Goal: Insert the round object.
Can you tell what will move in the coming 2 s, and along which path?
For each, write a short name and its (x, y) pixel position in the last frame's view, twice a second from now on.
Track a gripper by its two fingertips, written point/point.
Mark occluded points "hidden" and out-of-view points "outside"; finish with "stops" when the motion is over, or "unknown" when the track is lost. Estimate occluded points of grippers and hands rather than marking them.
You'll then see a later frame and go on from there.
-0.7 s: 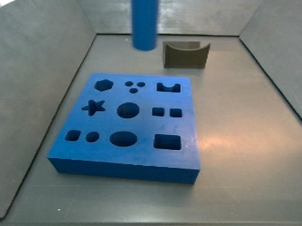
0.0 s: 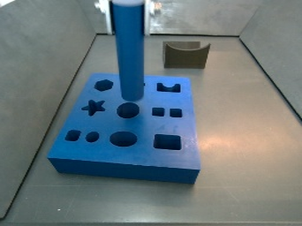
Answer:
blue cylinder peg: (130, 48) (127, 61) (126, 69) (124, 71) (121, 70)
robot gripper: (111, 34)/(147, 35) (109, 48)/(143, 49) (107, 58)/(141, 59) (105, 60)/(139, 61) (102, 59)/(135, 60)

